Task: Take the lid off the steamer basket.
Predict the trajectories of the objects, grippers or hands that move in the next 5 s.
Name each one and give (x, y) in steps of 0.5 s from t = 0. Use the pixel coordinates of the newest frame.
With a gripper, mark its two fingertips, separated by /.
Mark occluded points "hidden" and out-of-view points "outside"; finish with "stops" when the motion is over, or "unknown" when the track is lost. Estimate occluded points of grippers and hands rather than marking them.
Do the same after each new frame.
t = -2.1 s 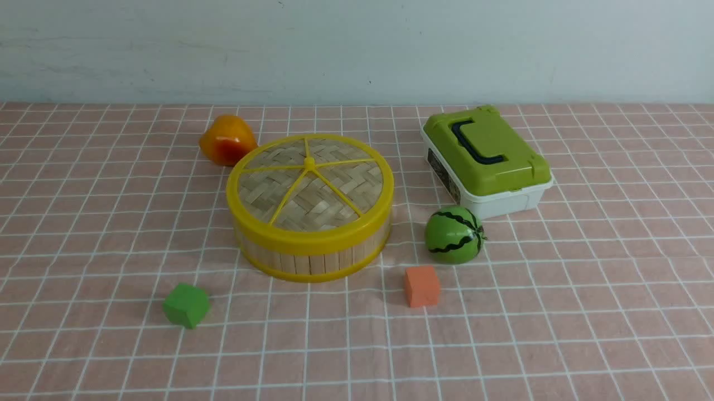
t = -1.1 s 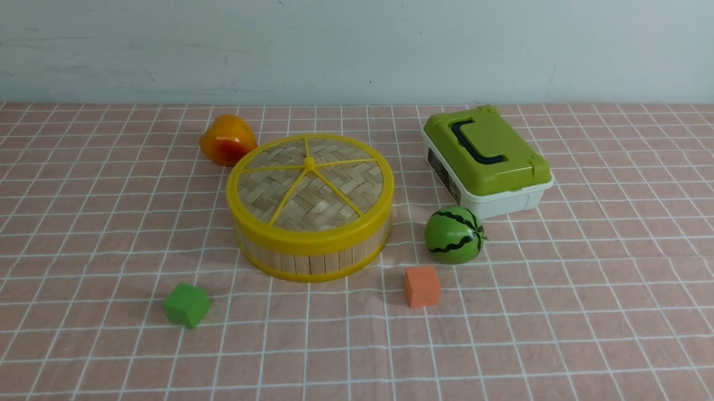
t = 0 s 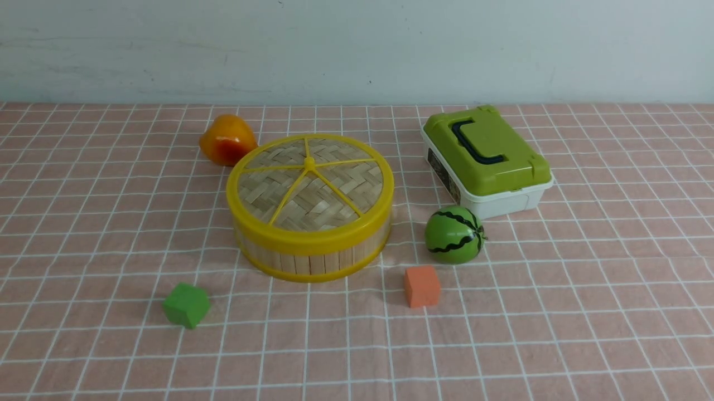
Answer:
yellow-rimmed woven steamer lid: (311, 186) (311, 186) (311, 186) (311, 186) (311, 186) (311, 186) (311, 186) (311, 186) (311, 186) (310, 177) (255, 113)
robot's left gripper: outside outside outside outside outside (42, 19)/(42, 19) (247, 130)/(247, 130) (296, 116)/(312, 119) (294, 153)/(325, 160) (309, 159)/(317, 161) (281, 63)/(291, 64)

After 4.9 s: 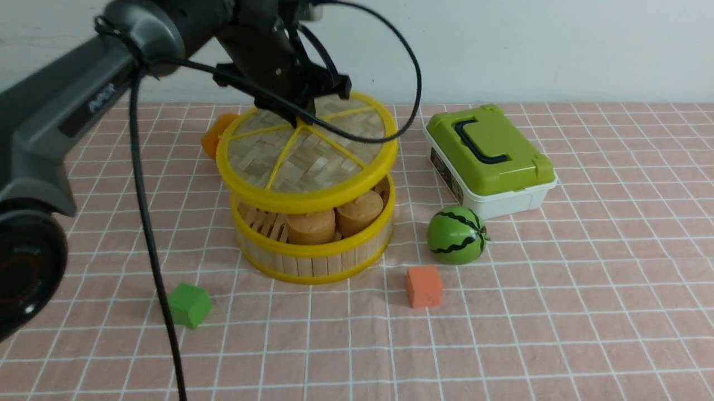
yellow-rimmed woven steamer lid: (307, 150) (110, 11) (117, 187) (148, 224) stops
robot's left gripper: (299, 113)/(308, 114) outside (105, 152)/(116, 152) (140, 195)/(150, 195) (115, 190)/(151, 184) outside outside (6, 361)/(6, 361) outside outside outside

